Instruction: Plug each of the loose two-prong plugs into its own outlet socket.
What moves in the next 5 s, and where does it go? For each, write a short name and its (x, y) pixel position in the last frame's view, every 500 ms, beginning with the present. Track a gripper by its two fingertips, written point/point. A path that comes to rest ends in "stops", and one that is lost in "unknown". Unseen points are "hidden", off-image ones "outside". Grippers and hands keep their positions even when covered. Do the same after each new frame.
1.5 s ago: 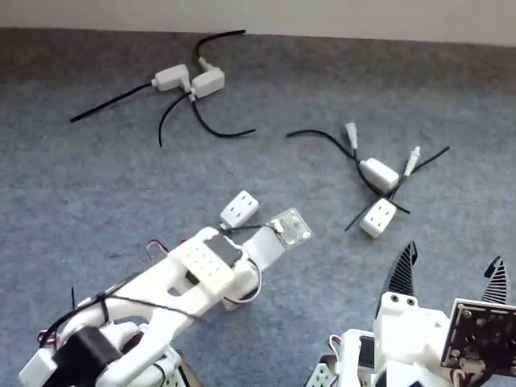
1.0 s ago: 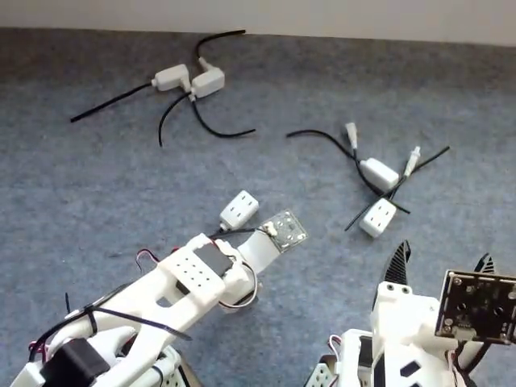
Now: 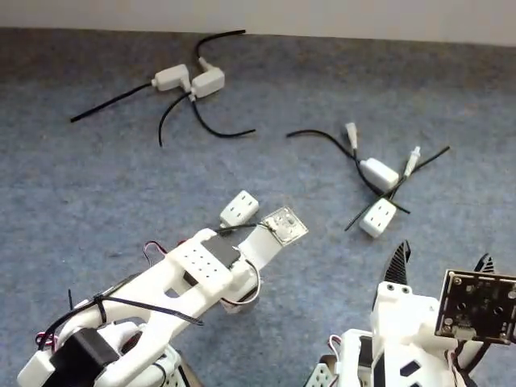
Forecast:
left gripper: (218, 282)/(227, 291) (224, 273)/(232, 282) (230, 264)/(238, 272) (235, 255)/(244, 263) (242, 232)/(253, 244) (249, 210)/(262, 225) (254, 192)/(268, 210) (255, 192)/(270, 208) (259, 191)/(277, 203) (258, 191)/(277, 203) (254, 191)/(270, 205)
right gripper: (406, 240)/(488, 253) (406, 240)/(488, 253) (406, 240)/(488, 253) (406, 240)/(488, 253) (353, 233)/(408, 240) (301, 225)/(329, 226) (255, 213)/(261, 209) (244, 181)/(250, 178) (273, 153)/(279, 151) (269, 154)/(274, 151) (258, 161)/(264, 159)

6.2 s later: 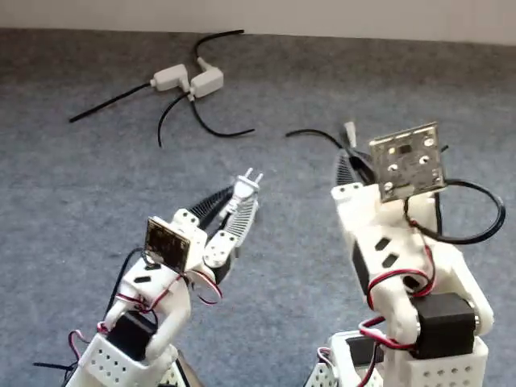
left gripper: (236, 185)/(256, 198) (221, 193)/(238, 203) (205, 202)/(219, 208) (225, 200)/(240, 207) (237, 194)/(253, 202) (238, 194)/(254, 202) (237, 194)/(252, 202) (236, 193)/(251, 201) (234, 190)/(248, 198) (229, 203)/(244, 211) (225, 249)/(238, 258)
right gripper: (339, 152)/(345, 149) (359, 192)/(366, 191) (379, 232)/(386, 232) (374, 250)/(381, 250) (395, 262)/(402, 263) stops

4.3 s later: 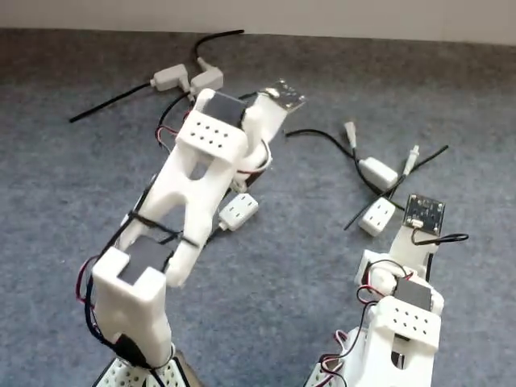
white two-prong plug with black cord: (239, 185) hidden (232, 276) (231, 273) (233, 256) (236, 236) (239, 215) (248, 218) (256, 221) (264, 224) (266, 225)
left gripper: (231, 182)/(246, 189) (226, 235)/(240, 243) (225, 262)/(238, 272) (224, 264)/(237, 275) (226, 248)/(242, 258) (229, 227)/(247, 237) (232, 207)/(253, 216) (241, 209)/(261, 220) (250, 210)/(270, 223) (259, 212)/(278, 227) (263, 213)/(282, 227)
right gripper: (394, 264)/(401, 266) (394, 264)/(401, 266) (394, 264)/(401, 266) (394, 264)/(401, 266) (394, 264)/(401, 266) (394, 264)/(401, 266) (394, 264)/(401, 266) (344, 248)/(350, 248) (293, 232)/(299, 230) (243, 215)/(248, 211) (264, 194)/(270, 191)

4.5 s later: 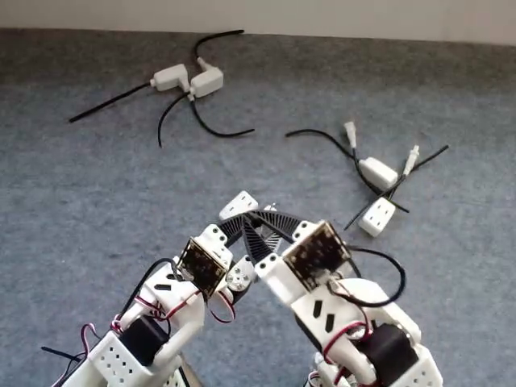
white two-prong plug with black cord: (264, 224) (266, 225) (268, 226) (268, 226) (269, 226) (270, 223) (270, 219) (267, 211) (251, 206) (232, 201) (216, 193)
left gripper: (259, 212)/(278, 227) (263, 213)/(282, 227) (268, 214)/(286, 227) (268, 214)/(287, 227) (268, 214)/(288, 227) (268, 212)/(287, 224) (267, 209)/(286, 221) (263, 201)/(282, 213) (246, 197)/(266, 207) (225, 193)/(246, 202) (208, 190)/(227, 198)
right gripper: (243, 215)/(248, 211) (264, 194)/(270, 191) (285, 173)/(291, 170) (287, 173)/(293, 170) (288, 173)/(293, 171) (291, 174)/(296, 172) (292, 179)/(298, 177) (290, 201)/(296, 199) (310, 216)/(316, 214) (336, 228)/(343, 227) (356, 245)/(363, 244)

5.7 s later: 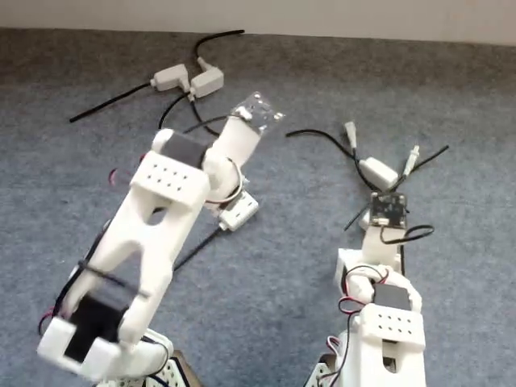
white two-prong plug with black cord: hidden hidden hidden hidden hidden hidden hidden hidden (238, 210) (244, 197) (244, 195)
left gripper: (214, 201)/(229, 208) (216, 179)/(231, 187) (228, 187)/(242, 195) (223, 206)/(237, 214) (223, 209)/(236, 218) (221, 211)/(235, 220) (220, 212)/(235, 220) (220, 213)/(234, 221) (228, 207)/(243, 215) (237, 194)/(252, 201) (237, 193)/(252, 200)

